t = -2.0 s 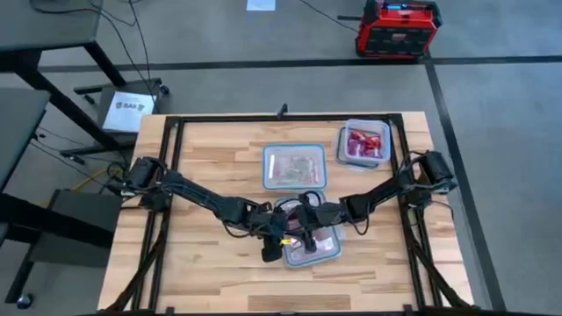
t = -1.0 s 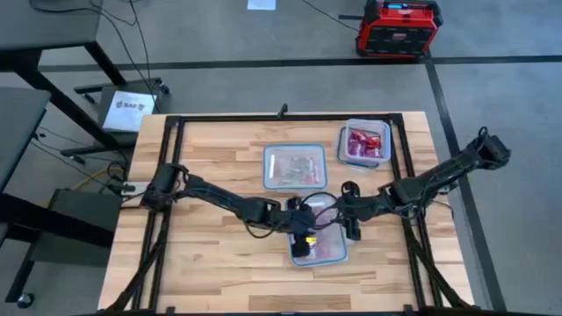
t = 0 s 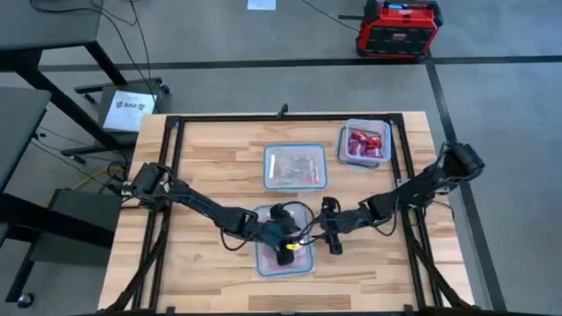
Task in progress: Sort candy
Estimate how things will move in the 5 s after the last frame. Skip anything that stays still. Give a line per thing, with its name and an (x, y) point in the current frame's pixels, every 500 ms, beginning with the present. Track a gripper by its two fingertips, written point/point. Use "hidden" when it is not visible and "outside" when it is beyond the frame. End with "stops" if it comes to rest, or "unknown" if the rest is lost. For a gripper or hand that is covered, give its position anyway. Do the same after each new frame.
large blue-rimmed container of pink candy: (284, 241) (282, 243) (274, 240) (245, 225) (212, 207) stops
small container of red and purple candy: (366, 142) (366, 142) (366, 142) (366, 142) (366, 142) (366, 142) (361, 169) (356, 195) (347, 204) (338, 213) (338, 213)
left gripper: (292, 235)/(292, 231) (289, 237)/(289, 232) (283, 230)/(283, 226) (261, 219)/(261, 214) (235, 208)/(235, 203) (238, 209)/(238, 204) stops
right gripper: (312, 237)/(312, 231) (309, 240)/(308, 234) (322, 226)/(321, 220) (337, 200)/(337, 190) (350, 171)/(352, 157) (349, 157)/(350, 152) (343, 184)/(344, 179) (338, 211)/(338, 205) (337, 188)/(338, 181) (336, 166)/(337, 156) (339, 160)/(337, 150)

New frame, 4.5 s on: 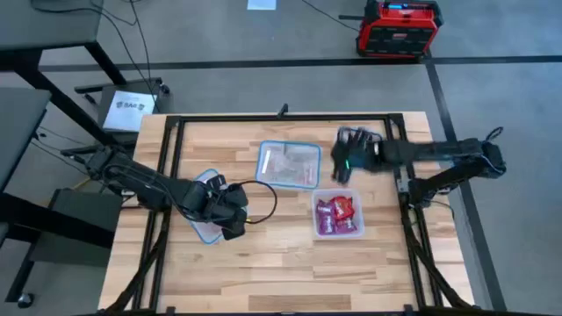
small clear blue-rimmed lid: (360, 148) (360, 149) (360, 149) (361, 149) (362, 150) (362, 150) (368, 141) (361, 158) (354, 206) (350, 236) (346, 226)
right gripper: (336, 166)/(337, 156) (339, 160)/(337, 150) (342, 154)/(336, 144) (343, 150)/(336, 141) (343, 149)/(338, 142) (344, 147)/(342, 144) (353, 144)/(350, 140) (367, 160)/(365, 156) (371, 198)/(369, 193) (359, 226)/(357, 223) (352, 210)/(349, 207)

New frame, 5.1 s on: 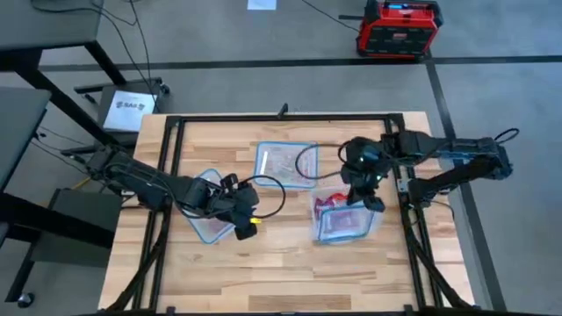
large blue-rimmed container of mixed candy: (286, 165) (286, 164) (286, 164) (285, 163) (285, 163) (285, 163) (281, 160) (278, 158) stops
small container of red and purple candy: (337, 213) (338, 207) (340, 200) (341, 194) (344, 195) (344, 193) (342, 190) (340, 186) (341, 180) stops
small clear blue-rimmed lid: (345, 222) (345, 212) (344, 202) (343, 192) (347, 194) (346, 194) (342, 193) (339, 192) (340, 184) stops
left gripper: (250, 210)/(250, 205) (251, 210)/(251, 205) (251, 210)/(251, 205) (251, 210)/(251, 205) (250, 211)/(250, 206) (254, 215)/(254, 210) (259, 219)/(259, 214) (264, 224)/(264, 219) (279, 222)/(279, 216) (308, 214)/(307, 209) (319, 204)/(317, 199)
right gripper: (351, 205)/(348, 202) (350, 194)/(346, 192) (348, 184)/(344, 182) (347, 174)/(342, 172) (352, 175)/(346, 174) (347, 185)/(343, 182) (344, 188)/(340, 184) (342, 188)/(337, 184) (348, 159)/(343, 155) (357, 142)/(352, 139) (351, 150)/(347, 147)

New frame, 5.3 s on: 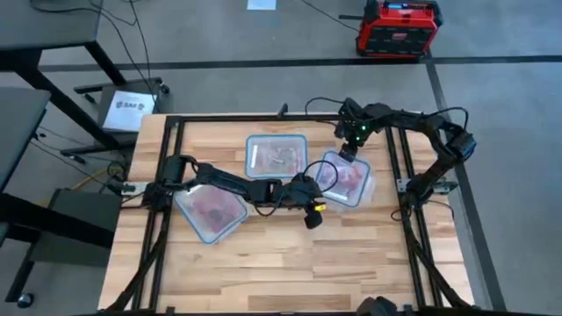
left gripper: (319, 195)/(317, 190) (314, 198)/(313, 193) (314, 194)/(312, 188) (314, 189)/(312, 184) (315, 187)/(314, 182) (318, 187)/(316, 182) (320, 186)/(318, 181) (319, 189)/(317, 184) (317, 193)/(315, 188) (308, 198)/(306, 193) (297, 204)/(296, 199)
right gripper: (349, 154)/(344, 150) (358, 140)/(354, 137) (359, 144)/(354, 141) (359, 148)/(355, 145) (359, 151)/(354, 147) (358, 152)/(354, 149) (357, 154)/(353, 151) (358, 153)/(353, 150) (358, 152)/(354, 149) (365, 159)/(361, 154) (373, 167)/(370, 162)

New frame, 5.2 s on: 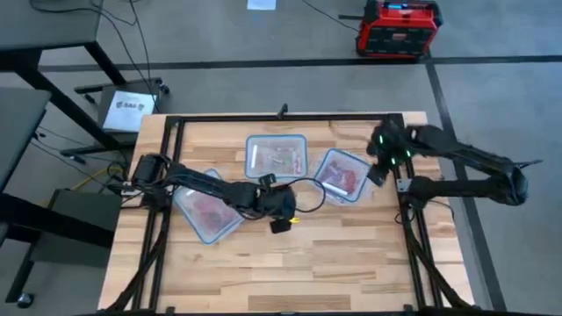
small container of red and purple candy: (342, 176) (339, 175) (335, 175) (335, 175) (335, 175) (337, 176) (338, 180) (338, 182) (338, 184) (336, 191) (335, 194)
small clear blue-rimmed lid: (342, 175) (339, 173) (337, 163) (337, 161) (337, 162) (338, 169) (339, 180) (339, 182) (339, 184) (336, 191) (335, 195)
left gripper: (293, 206)/(292, 201) (293, 203)/(292, 198) (293, 204)/(291, 199) (304, 207)/(303, 201) (316, 207)/(315, 201) (318, 197)/(316, 192) (318, 197)/(316, 192) (317, 197)/(315, 192) (316, 197)/(315, 191) (311, 203)/(309, 198) (314, 206)/(312, 201)
right gripper: (377, 170)/(374, 165) (361, 191)/(359, 186) (351, 196)/(350, 191) (354, 165)/(351, 160) (358, 136)/(353, 131) (357, 147)/(352, 143) (361, 153)/(357, 149) (359, 158)/(355, 154) (357, 163)/(353, 159) (357, 167)/(353, 163) (354, 174)/(349, 170)

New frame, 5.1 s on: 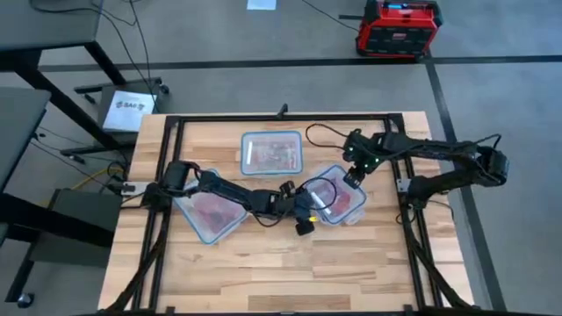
small container of red and purple candy: (335, 195) (334, 197) (333, 198) (333, 198) (332, 199) (331, 200) (329, 201) (326, 202) (339, 197) stops
small clear blue-rimmed lid: (335, 195) (334, 198) (333, 199) (333, 199) (332, 199) (331, 200) (329, 201) (326, 202) (339, 197) stops
left gripper: (314, 206)/(313, 201) (307, 216)/(306, 211) (303, 216)/(299, 211) (307, 215)/(303, 211) (310, 216)/(306, 211) (298, 215)/(295, 210) (280, 207)/(279, 202) (278, 210)/(277, 205) (278, 213)/(277, 208) (282, 212)/(280, 207) (292, 206)/(289, 201)
right gripper: (353, 176)/(349, 171) (353, 178)/(349, 174) (352, 179)/(347, 175) (350, 180)/(346, 175) (350, 180)/(345, 175) (344, 181)/(341, 176) (316, 193)/(320, 185) (313, 200)/(316, 192) (328, 193)/(330, 186) (357, 181)/(359, 174) (364, 186)/(365, 179)

